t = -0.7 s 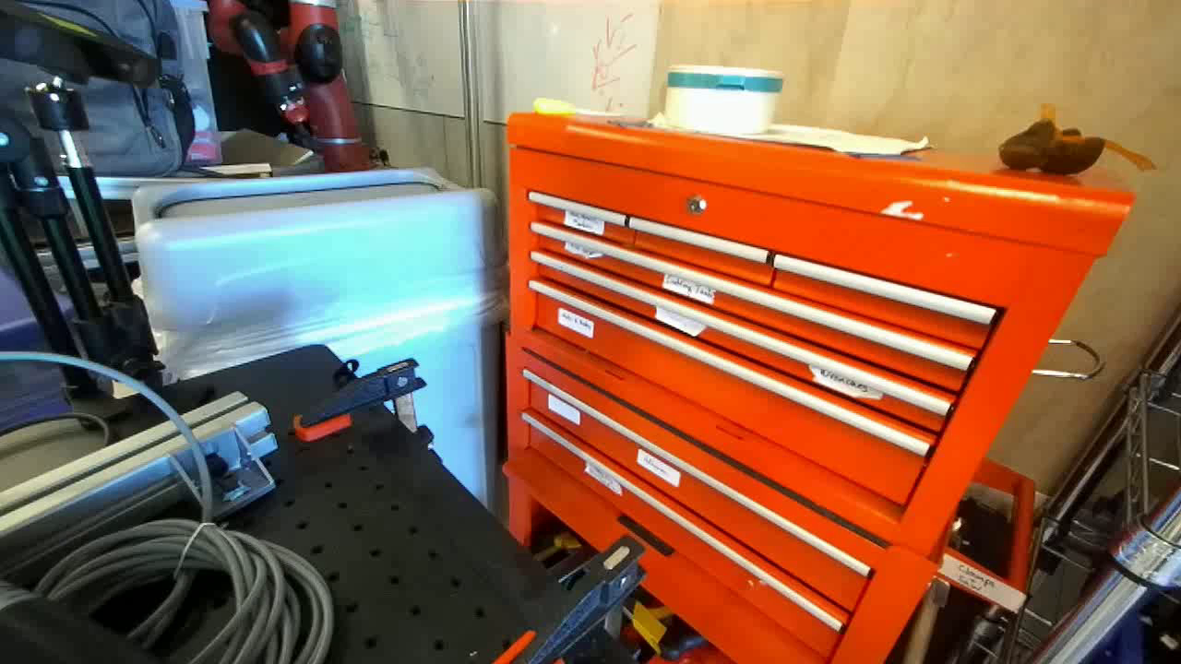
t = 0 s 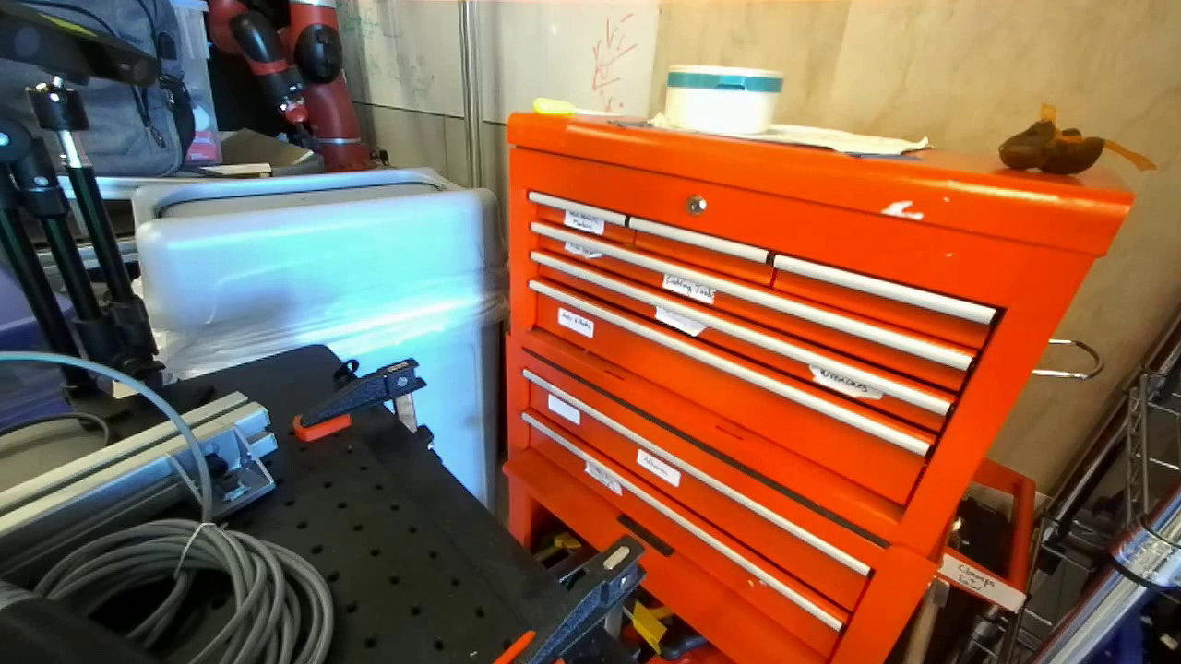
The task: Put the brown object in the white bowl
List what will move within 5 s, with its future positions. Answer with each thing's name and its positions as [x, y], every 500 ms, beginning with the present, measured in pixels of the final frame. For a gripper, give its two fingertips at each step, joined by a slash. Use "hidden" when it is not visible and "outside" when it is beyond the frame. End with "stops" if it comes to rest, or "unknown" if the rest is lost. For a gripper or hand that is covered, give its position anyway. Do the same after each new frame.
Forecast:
brown plush toy: [1052, 148] [1052, 148] [1052, 148] [1052, 148] [1052, 148] [1052, 148] [1052, 148] [1049, 148] [1044, 148] [1034, 133] [1014, 101]
black robot gripper: outside outside outside outside [1035, 37]/[971, 33] [1052, 101]/[1032, 77] [1037, 147]/[1039, 116] [1026, 165]/[1039, 134] [1001, 165]/[1032, 133] [986, 147]/[1020, 119] [976, 110]/[1000, 90]

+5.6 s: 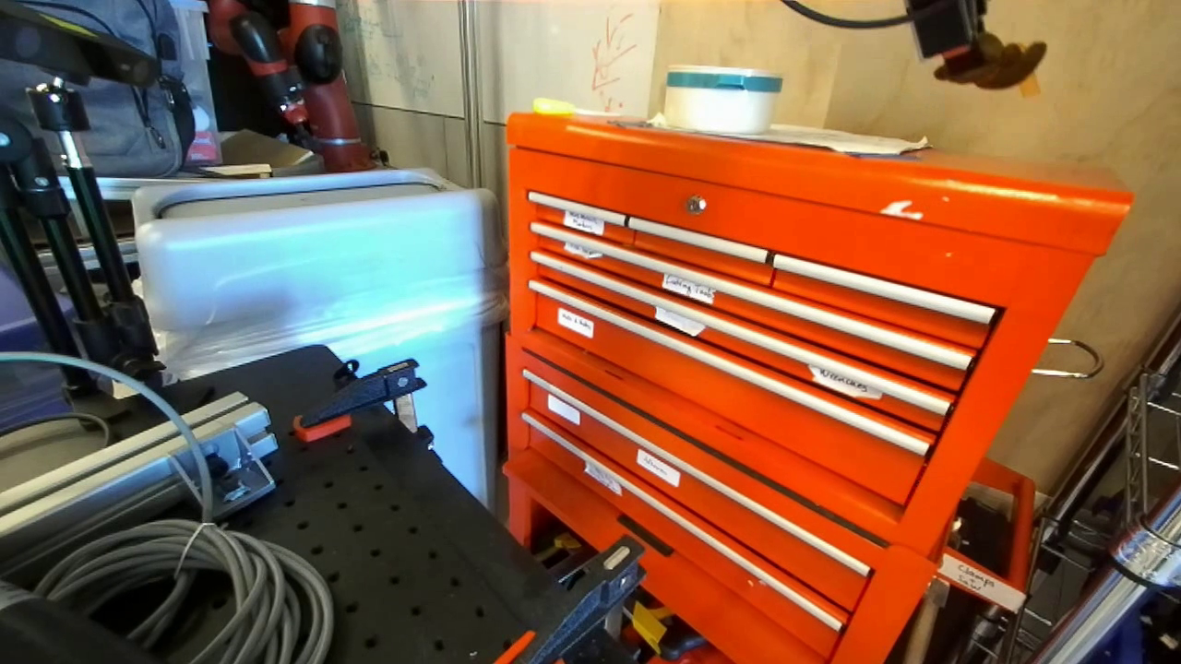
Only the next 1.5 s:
brown plush toy: [991, 63] hidden [735, 38] [716, 63]
black robot gripper: [963, 66]/[976, 55] outside [710, 32]/[729, 27] [697, 65]/[714, 57]

